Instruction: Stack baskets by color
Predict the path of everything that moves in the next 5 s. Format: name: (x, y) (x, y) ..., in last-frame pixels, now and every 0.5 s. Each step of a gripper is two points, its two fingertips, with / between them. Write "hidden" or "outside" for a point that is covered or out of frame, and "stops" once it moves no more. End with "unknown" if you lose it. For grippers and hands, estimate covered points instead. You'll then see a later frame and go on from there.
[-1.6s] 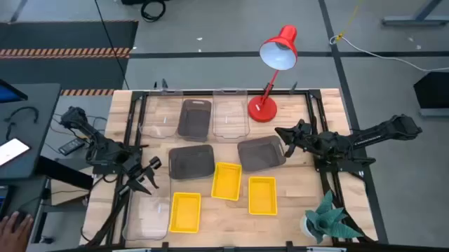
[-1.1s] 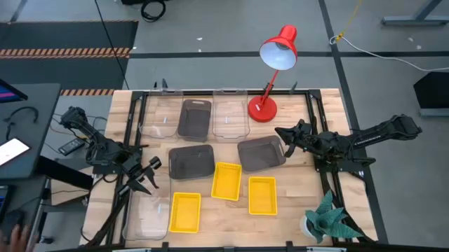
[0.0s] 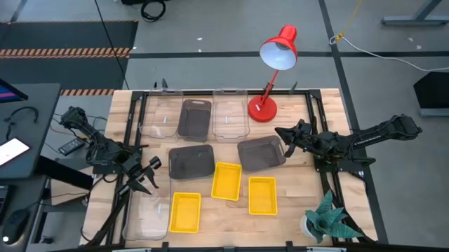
left gripper: (159, 188)/(152, 195) (163, 186)/(158, 192) (168, 183)/(164, 190) (165, 193)/(161, 200) (157, 212)/(152, 220) (148, 231)/(143, 239) (146, 236)/(141, 246) (149, 233)/(145, 246) (149, 231)/(147, 245) (149, 232)/(148, 243) (146, 234)/(146, 238)

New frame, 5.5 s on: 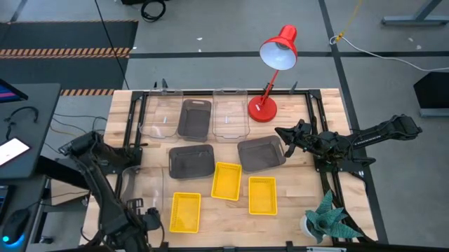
clear plastic basket: (140, 200) (136, 191) (138, 177) (147, 148) (154, 114) (157, 108) (158, 109) (159, 110) (159, 116) (159, 120) (159, 121)
left gripper: (140, 230)/(140, 233) (128, 221)/(126, 224) (122, 200)/(120, 202) (127, 170)/(126, 173) (138, 142)/(137, 144) (144, 136)/(144, 139) (150, 136)/(149, 139) (155, 136)/(155, 139) (156, 141)/(156, 144) (156, 142)/(156, 151) (162, 150)/(159, 161)

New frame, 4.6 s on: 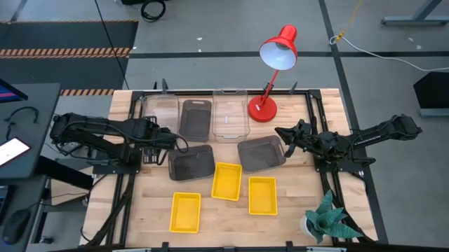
gray plastic basket: (192, 163) (192, 163) (192, 163) (192, 163) (191, 160) (192, 159) (196, 160) (196, 134) (192, 107) (193, 107) (194, 113)
left gripper: (156, 142)/(156, 153) (163, 152)/(160, 163) (170, 162)/(163, 173) (177, 167)/(167, 178) (178, 168)/(170, 177) (177, 169)/(173, 174) (181, 173)/(179, 176) (191, 152)/(190, 155) (195, 127)/(194, 129) (196, 126)/(196, 129) (196, 132)/(196, 135)

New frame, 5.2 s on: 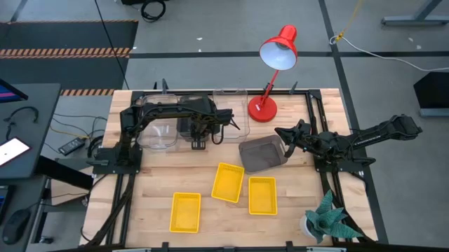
yellow plastic basket: (185, 212) (185, 212) (185, 212) (185, 212) (185, 212) (185, 212) (185, 213) (185, 215) (185, 215) (184, 213) (187, 200)
left gripper: (196, 134)/(196, 137) (197, 132)/(197, 141) (201, 139)/(200, 150) (191, 179)/(189, 191) (183, 213)/(181, 226) (182, 221)/(180, 236) (183, 223)/(181, 237) (183, 225)/(181, 239) (183, 228)/(182, 240) (183, 230)/(182, 235) (184, 218)/(184, 221)

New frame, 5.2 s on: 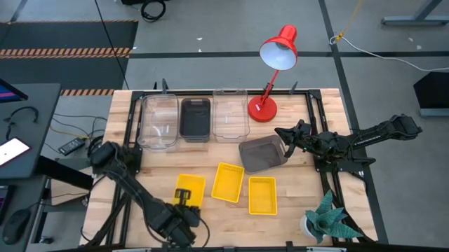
yellow plastic basket: (189, 195) (219, 179) (227, 180) stops
left gripper: (185, 213)/(184, 216) (212, 196)/(211, 199) (221, 197)/(220, 200) (222, 197)/(221, 201) (222, 196)/(220, 201) (221, 194)/(219, 204) (223, 195)/(220, 206) (235, 198)/(232, 210) (242, 201)/(239, 212) (247, 203)/(243, 214) (251, 205)/(246, 213)

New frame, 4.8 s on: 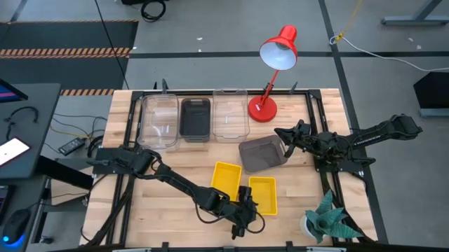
yellow plastic basket: (262, 195) (261, 194) (258, 192) (256, 189) (253, 186) (242, 181) (228, 178) stops
left gripper: (251, 205)/(246, 215) (249, 204)/(247, 209) (247, 203)/(246, 205) (244, 202)/(243, 205) (242, 201)/(240, 204) (232, 198)/(230, 201) (219, 196)/(218, 199) (219, 196)/(217, 199) stops

